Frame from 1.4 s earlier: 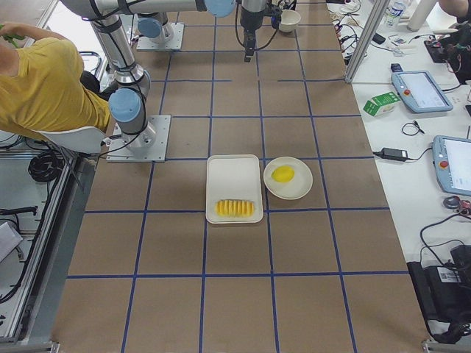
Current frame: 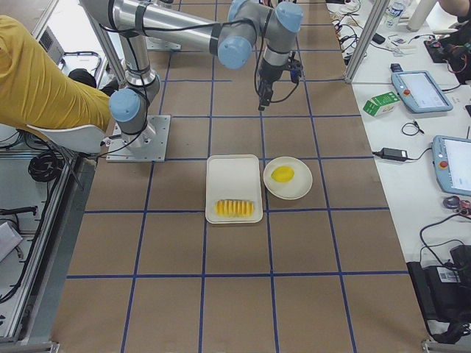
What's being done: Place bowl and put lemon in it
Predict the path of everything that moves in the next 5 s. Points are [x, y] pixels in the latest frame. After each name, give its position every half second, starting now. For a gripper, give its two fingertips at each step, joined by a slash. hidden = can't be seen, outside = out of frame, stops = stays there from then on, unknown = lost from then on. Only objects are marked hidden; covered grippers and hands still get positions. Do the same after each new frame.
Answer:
white bowl: hidden hidden hidden [288, 21] [287, 21] [286, 23] [286, 32] [278, 44] [268, 57] [259, 68] [260, 71]
yellow lemon: [283, 174] [283, 174] [283, 174] [283, 174] [280, 169] [278, 163] [273, 134] [268, 112] [263, 93] [259, 76] [258, 68]
left gripper: [261, 110]/[263, 104] [271, 132]/[271, 125] [280, 155]/[279, 146] [289, 177]/[288, 168] [287, 174]/[286, 165] [285, 169]/[284, 161] [279, 141]/[278, 132] [274, 118]/[274, 110] [269, 98]/[269, 90] [265, 81]/[265, 74] [264, 74]/[263, 66]

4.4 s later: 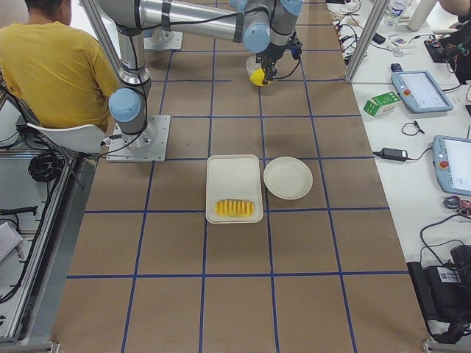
yellow lemon: [260, 77] [258, 69] [259, 63] [259, 60] [260, 59] [259, 64] [259, 69] stops
left gripper: [265, 82]/[265, 75] [264, 75]/[263, 68] [264, 68]/[264, 62] [264, 65]/[264, 58] [264, 64]/[264, 58] [262, 68]/[263, 62] [261, 71]/[262, 64] [262, 69]/[262, 62] [262, 66]/[262, 60] [254, 62]/[255, 56] [247, 58]/[249, 53]

